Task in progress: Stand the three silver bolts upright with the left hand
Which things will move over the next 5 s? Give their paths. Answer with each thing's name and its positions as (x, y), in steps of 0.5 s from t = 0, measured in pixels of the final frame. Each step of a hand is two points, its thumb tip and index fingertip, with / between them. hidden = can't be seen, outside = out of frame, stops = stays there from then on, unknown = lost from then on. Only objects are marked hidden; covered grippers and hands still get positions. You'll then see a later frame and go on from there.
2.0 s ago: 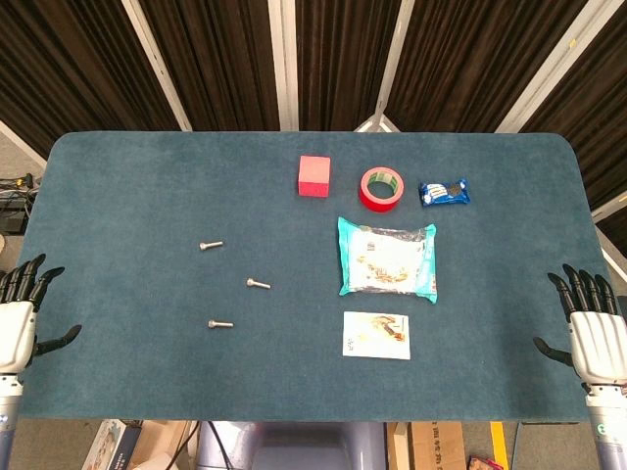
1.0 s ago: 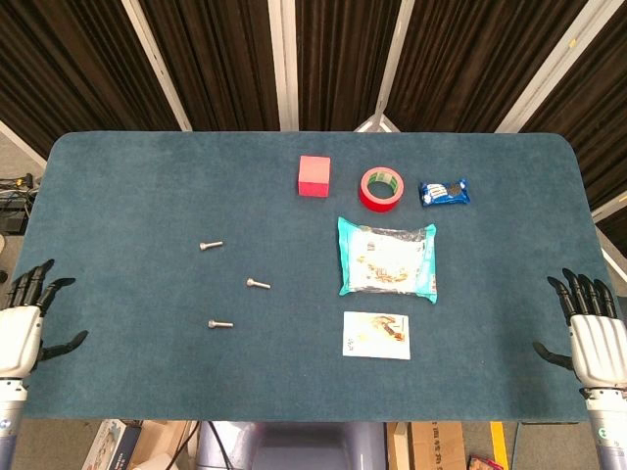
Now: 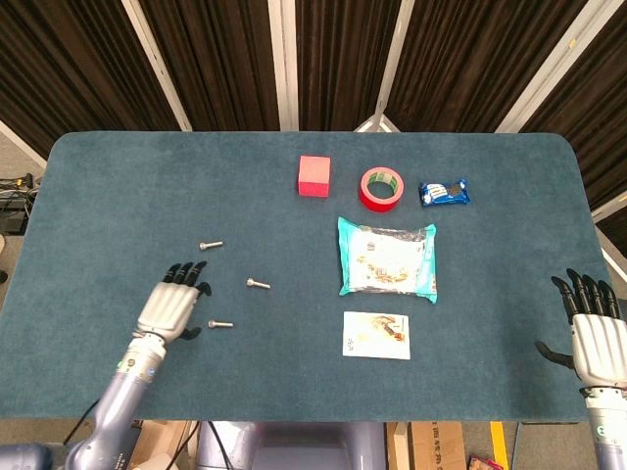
left robot hand: (200, 329)/(210, 295) (219, 333)/(227, 305) (226, 332)/(231, 315) (229, 330)/(232, 319) (230, 328)/(232, 322) (230, 328)/(232, 324) (230, 327)/(232, 323) (230, 324)/(231, 320) (225, 325)/(226, 320) stops
right robot hand: (536, 343)/(553, 278) (538, 340)/(556, 276) (540, 339)/(560, 275) stops

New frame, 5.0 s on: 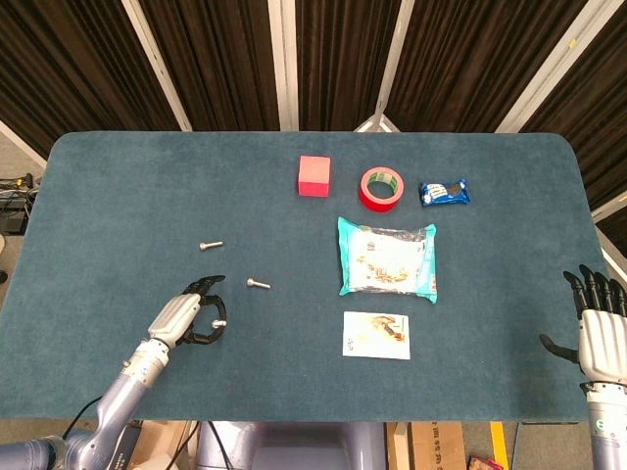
silver bolt: (218, 324) (216, 322) (212, 324) (212, 329) (213, 333) (213, 336) stops
left robot hand: (223, 326)/(224, 320) (217, 324)/(218, 318) (213, 326)/(214, 320) (213, 331)/(213, 325) (213, 335)/(213, 328) (212, 338)/(212, 332) (211, 342)/(211, 335) (204, 346)/(210, 330) (202, 328)/(207, 312) (222, 277)/(229, 263) (254, 273)/(262, 257)
right robot hand: (541, 335)/(564, 272) (539, 335)/(563, 272) (539, 335)/(564, 273) (540, 335)/(565, 273) (540, 334)/(565, 273) (541, 334)/(566, 273) (540, 335)/(564, 274) (539, 336)/(563, 274) (538, 337)/(562, 275) (533, 338)/(555, 277) (532, 338)/(553, 278)

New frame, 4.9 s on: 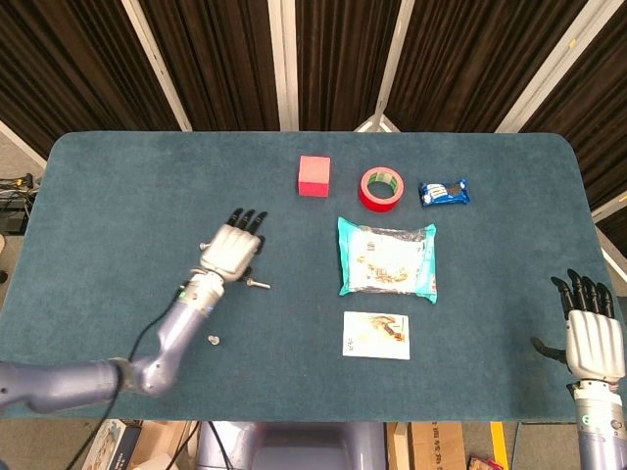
silver bolt: (259, 284) hidden hidden (259, 284) (259, 284) (259, 285) (261, 286) (264, 285) (268, 284) (272, 286) (275, 287)
left robot hand: (250, 269)/(259, 254) (268, 287)/(275, 272) (265, 290)/(272, 277) (265, 291)/(269, 282) (266, 289)/(268, 284) (266, 290)/(268, 285) (268, 291)/(270, 286) (271, 290)/(273, 285) (272, 288)/(274, 282) (272, 287)/(274, 282) (273, 288)/(280, 276)

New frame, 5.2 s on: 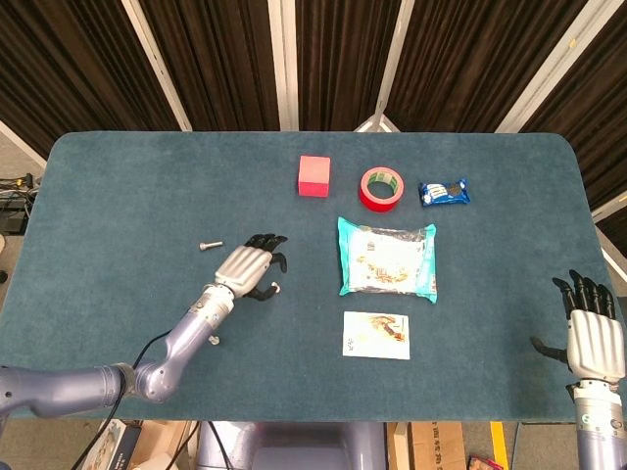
left robot hand: (274, 288)/(284, 272) (224, 244)/(229, 228) (188, 227)/(187, 208) (203, 237)/(202, 219) (214, 249)/(213, 232) (213, 248)/(212, 233) (216, 250)/(214, 236) (218, 251)/(218, 240) (221, 250)/(222, 241) stops

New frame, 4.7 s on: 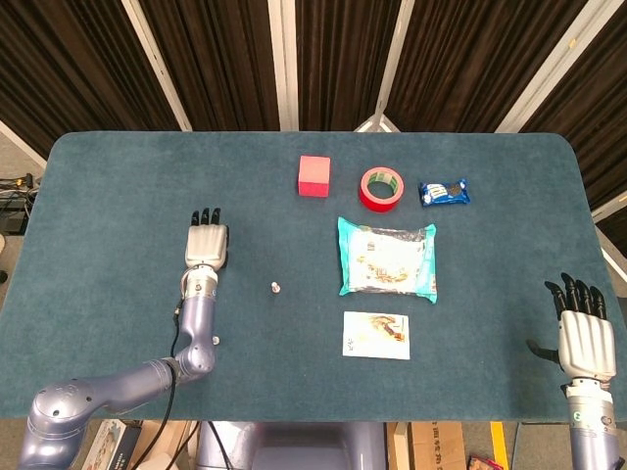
silver bolt: hidden hidden hidden hidden hidden (215, 248) (221, 249) (226, 248) (237, 250) (243, 254) (236, 260)
left robot hand: (223, 250)/(224, 244) (222, 249)/(223, 242) (220, 249)/(221, 243) (219, 249)/(220, 244) (219, 249)/(220, 244) (224, 250)/(224, 244) (230, 250)/(230, 245) (234, 249)/(234, 243) (242, 252)/(243, 246) (246, 256)/(247, 250) (239, 261)/(240, 255)

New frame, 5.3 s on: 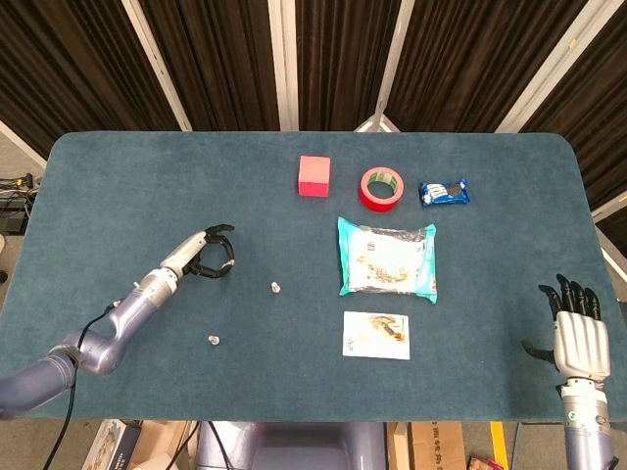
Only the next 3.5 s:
silver bolt: (228, 264) (223, 267) (220, 270) (218, 272) (219, 276) (225, 281) stops
left robot hand: (231, 264)/(232, 259) (226, 267)/(227, 262) (223, 271)/(224, 265) (220, 273)/(221, 267) (218, 276)/(220, 269) (220, 279)/(218, 273) (219, 271)/(218, 263) (217, 260)/(222, 244)

